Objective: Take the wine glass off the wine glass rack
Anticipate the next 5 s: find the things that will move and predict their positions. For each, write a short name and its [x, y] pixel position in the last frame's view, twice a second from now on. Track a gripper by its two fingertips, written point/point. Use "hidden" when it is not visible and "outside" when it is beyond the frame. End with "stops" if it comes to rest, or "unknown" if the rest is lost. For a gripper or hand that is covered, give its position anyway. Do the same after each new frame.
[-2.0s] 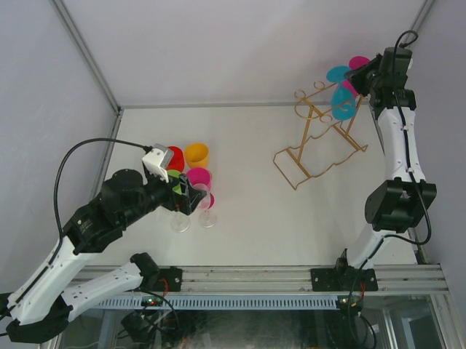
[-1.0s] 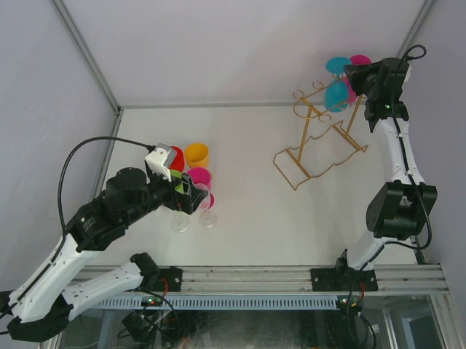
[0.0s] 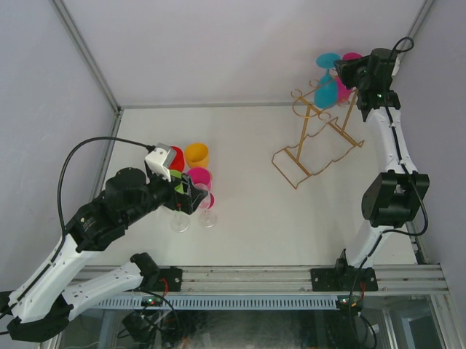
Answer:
blue wine glass: [326, 83] [320, 82] [308, 83] [275, 87] [251, 116] [248, 162] [246, 184] [245, 185] [245, 186] [247, 187] [242, 206]
robot's left gripper: [183, 181]/[207, 191] [182, 180]/[206, 190] [178, 179]/[203, 189] [168, 176]/[193, 183] [170, 174]/[193, 180] [200, 174]/[214, 187] [239, 193]/[241, 196] [241, 196]/[241, 196] [241, 194]/[241, 194] [216, 175]/[233, 187] [220, 174]/[236, 185]
robot's right gripper: [335, 63]/[335, 63] [333, 62]/[333, 62] [318, 60]/[318, 61] [282, 55]/[282, 56] [257, 118]/[257, 117] [248, 179]/[249, 179] [252, 191]/[252, 191] [254, 199]/[257, 192] [246, 204]/[246, 203] [250, 215]/[250, 214] [255, 241]/[255, 240]

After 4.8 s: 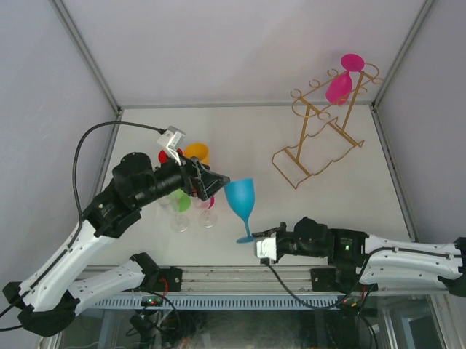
blue wine glass: [241, 204] [243, 209] [243, 212] [241, 211] [236, 197] [231, 183] [229, 168] [230, 159] [226, 161] [223, 164] [221, 164]
robot's left gripper: [210, 168]/[228, 178] [234, 192]/[246, 204] [243, 205]/[245, 208] [243, 206]/[243, 206] [242, 188]/[242, 188] [234, 171]/[234, 171] [239, 162]/[239, 162] [238, 154]/[238, 154] [230, 158]/[232, 158] [221, 152]/[237, 155] [195, 142]/[218, 144]
robot's right gripper: [252, 236]/[252, 236] [257, 235]/[257, 235] [258, 235]/[258, 234] [260, 234]/[259, 230] [261, 236]/[262, 226] [277, 209]/[294, 198] [291, 205]/[307, 206] [293, 203]/[308, 206] [297, 199]/[312, 202] [302, 185]/[320, 184] [306, 147]/[333, 140]

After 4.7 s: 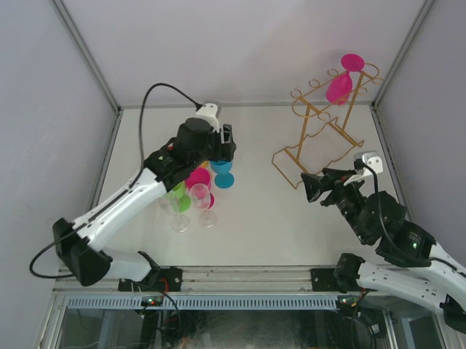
pink wine glass: [343, 81] [343, 81] [343, 81] [342, 81] [341, 81] [340, 81] [345, 82] [350, 79] [349, 72] [338, 70] [323, 73]
robot's left gripper: [215, 143]/[234, 146] [187, 144]/[211, 147] [165, 162]/[189, 166] [163, 169]/[186, 173] [165, 169]/[187, 174] stops
robot's right gripper: [303, 172]/[323, 168] [325, 108]/[355, 106] [360, 64]/[377, 73] [361, 52]/[372, 61] [360, 61]/[369, 69] [358, 61]/[362, 65] [362, 62]/[362, 63] [364, 57]/[364, 58] [359, 46]/[359, 47] [345, 43]/[345, 43] [334, 49]/[334, 49]

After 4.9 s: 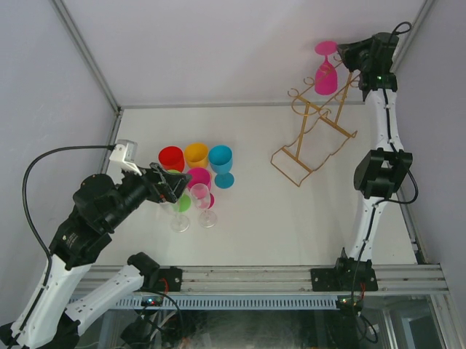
pink wine glass: [326, 71] [299, 82] [271, 93] [258, 135] [253, 178] [251, 185] [251, 183] [252, 180] [254, 178] [250, 203] [242, 216]
robot's left gripper: [168, 171]/[190, 174] [168, 171]/[190, 174] [170, 168]/[191, 171] [188, 160]/[201, 165] [237, 171]/[244, 174] [245, 178]/[245, 178] [243, 180]/[243, 180] [244, 182]/[244, 182] [234, 178]/[244, 190] [216, 166]/[233, 179] [237, 194]/[248, 206]
robot's right gripper: [337, 47]/[337, 48] [316, 49]/[316, 49] [281, 50]/[281, 50] [264, 116]/[265, 116] [256, 162]/[257, 162] [258, 171]/[258, 170] [265, 192]/[272, 188] [250, 202]/[252, 199] [253, 206]/[253, 205] [261, 240]/[261, 239] [261, 235]/[261, 235]

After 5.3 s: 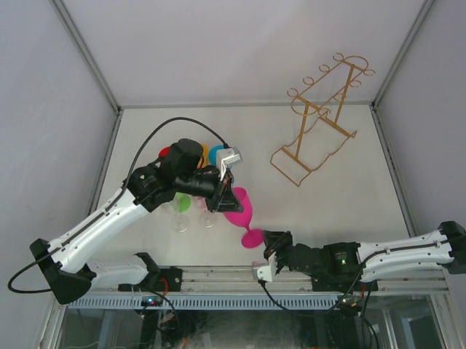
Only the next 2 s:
pink wine glass: [240, 214] [233, 198] [234, 197] stops
robot's left gripper: [242, 209]/[242, 209] [238, 194]/[238, 194] [240, 190]/[244, 193] [229, 180]/[246, 190] [149, 156]/[177, 157]
robot's right gripper: [262, 235]/[262, 232] [266, 249]/[271, 228] [269, 224]/[288, 204] [311, 175]/[335, 174] [317, 146]/[351, 149]

